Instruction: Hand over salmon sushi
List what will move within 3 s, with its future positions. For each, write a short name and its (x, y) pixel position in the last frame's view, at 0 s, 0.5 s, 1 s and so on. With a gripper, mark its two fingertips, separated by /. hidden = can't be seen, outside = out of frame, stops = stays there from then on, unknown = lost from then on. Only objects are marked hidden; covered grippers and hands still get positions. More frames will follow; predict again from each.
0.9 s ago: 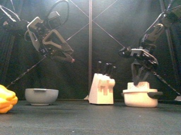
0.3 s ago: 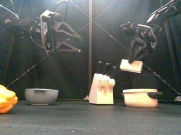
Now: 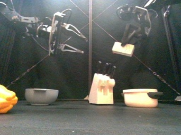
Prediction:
beige rectangular sponge: (123, 49) (116, 50) (113, 54) (112, 54) (111, 54) (111, 55) (110, 56)
left gripper: (87, 41)/(83, 52) (97, 38)/(93, 51) (105, 41)/(100, 54) (105, 45)/(100, 58) (105, 46)/(99, 59) stops
right gripper: (123, 46)/(125, 45) (116, 47)/(118, 47) (113, 50)/(115, 50) (112, 50)/(114, 49) (111, 51)/(113, 50) (110, 52)/(113, 51) (110, 53)/(112, 52)

